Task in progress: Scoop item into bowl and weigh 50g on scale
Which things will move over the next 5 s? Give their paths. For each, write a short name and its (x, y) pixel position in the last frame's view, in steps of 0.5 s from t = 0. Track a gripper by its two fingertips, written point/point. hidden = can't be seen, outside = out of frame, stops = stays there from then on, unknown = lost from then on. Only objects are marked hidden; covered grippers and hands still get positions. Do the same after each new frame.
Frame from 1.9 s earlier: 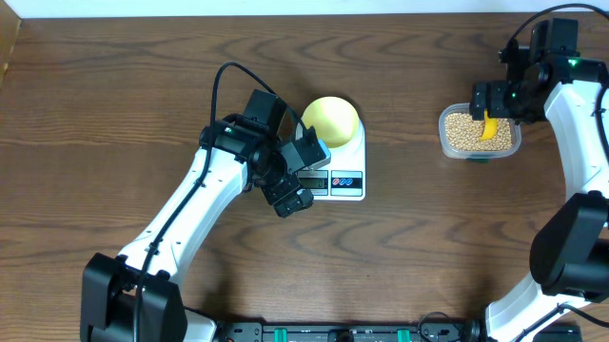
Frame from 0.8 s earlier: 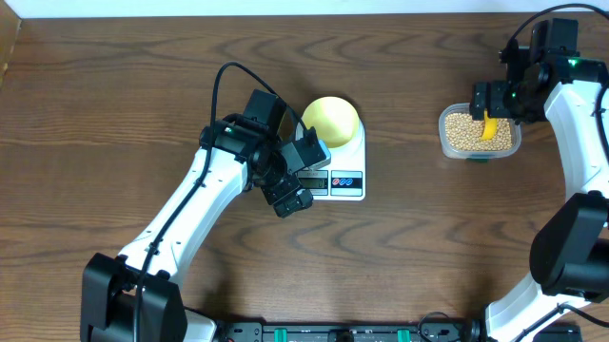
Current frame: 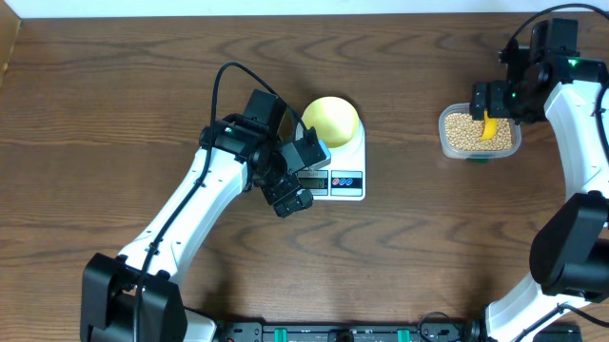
robot's right gripper: (472, 108)/(521, 109) (473, 106)/(521, 107) (490, 86)/(535, 90) (496, 98)/(530, 104) (479, 99)/(525, 103) (486, 108)/(500, 109) (491, 113)/(494, 113) (493, 114)/(493, 114) (490, 118)/(490, 118) (492, 123)/(492, 123) (498, 120)/(498, 120)

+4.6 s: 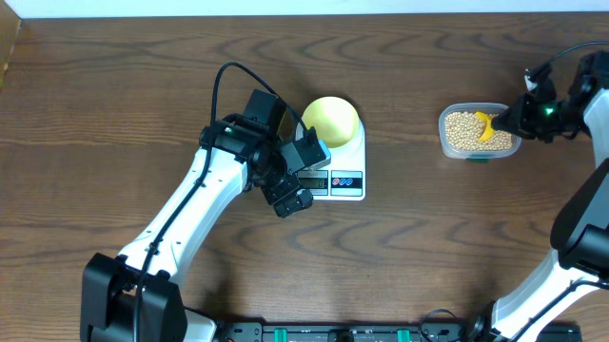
yellow measuring scoop: (487, 124) (494, 123) (500, 121) (506, 119) (505, 114) (501, 108) (480, 104) (445, 98) (412, 99) (379, 101) (357, 101)
robot's right gripper: (494, 124)/(494, 124) (497, 121)/(497, 121) (517, 123)/(517, 123) (523, 120)/(523, 120) (522, 116)/(522, 116) (522, 111)/(522, 111) (494, 107)/(494, 107) (458, 98)/(458, 98) (420, 90)/(420, 90) (384, 96)/(384, 96) (365, 100)/(365, 100)

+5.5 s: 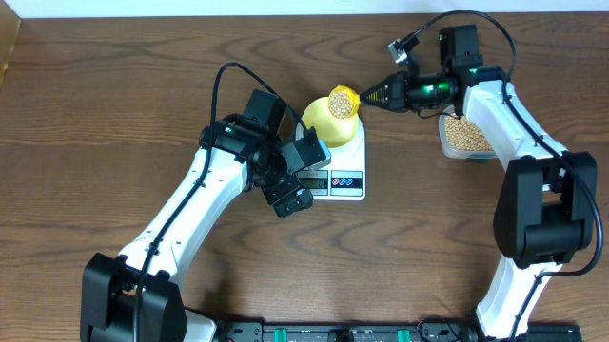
yellow measuring scoop: (349, 101) (340, 103) (340, 100) (340, 99) (339, 100) (338, 96) (341, 94) (344, 92) (371, 85) (429, 85) (483, 105)
robot's right gripper: (361, 98)/(361, 98) (355, 98)/(355, 98) (350, 97)/(350, 97) (349, 100)/(349, 100) (349, 99)/(349, 99) (346, 100)/(346, 100) (349, 99)/(349, 99) (345, 97)/(345, 97) (381, 85)/(381, 85) (439, 78)/(439, 78) (495, 109)/(495, 109)

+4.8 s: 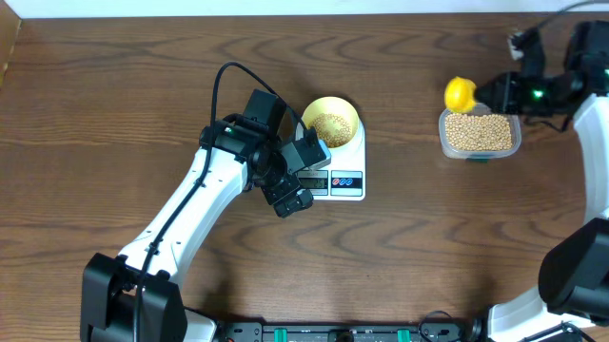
yellow measuring scoop: (465, 95) (509, 119) (505, 123) (504, 131) (496, 127) (490, 126) (485, 125) (486, 123) (495, 119) (503, 114) (501, 101)
robot's right gripper: (479, 96)/(479, 96) (514, 114)/(514, 114) (504, 112)/(504, 112) (500, 124)/(500, 124) (494, 124)/(494, 124) (489, 122)/(489, 122) (486, 121)/(486, 121) (495, 121)/(495, 121) (513, 119)/(513, 119) (519, 115)/(519, 115) (517, 104)/(517, 104)

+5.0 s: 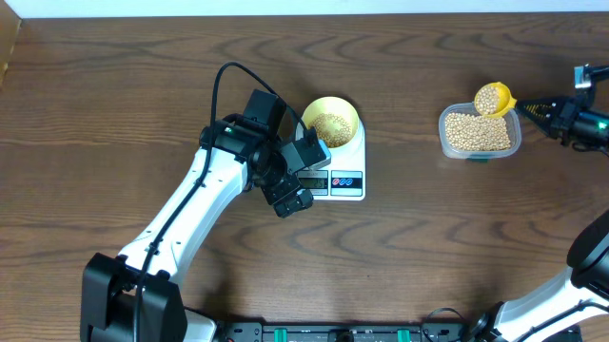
yellow measuring scoop: (501, 101) (493, 85) (456, 78) (422, 81) (395, 84) (373, 88) (364, 92) (351, 96) (343, 99) stops
robot's right gripper: (517, 104)/(517, 104) (512, 89)/(512, 89) (470, 81)/(470, 81) (437, 84)/(437, 84) (410, 83)/(410, 83) (389, 87)/(389, 87) (378, 90)/(378, 90) (365, 92)/(365, 92) (352, 98)/(352, 98) stops

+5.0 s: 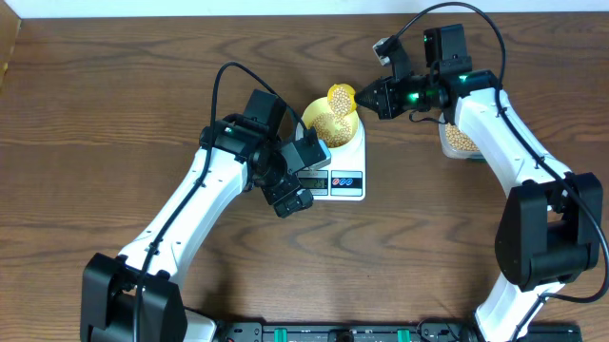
yellow measuring scoop: (345, 100) (347, 105) (344, 102) (341, 102) (341, 100) (341, 98) (339, 100) (336, 103) (333, 105) (334, 103) (335, 101)
robot's right gripper: (356, 98)/(356, 98) (357, 103)/(357, 103) (351, 103)/(351, 103) (351, 103)/(351, 103) (352, 98)/(352, 98) (351, 98)/(351, 98) (351, 98)/(351, 98) (343, 105)/(343, 105) stops

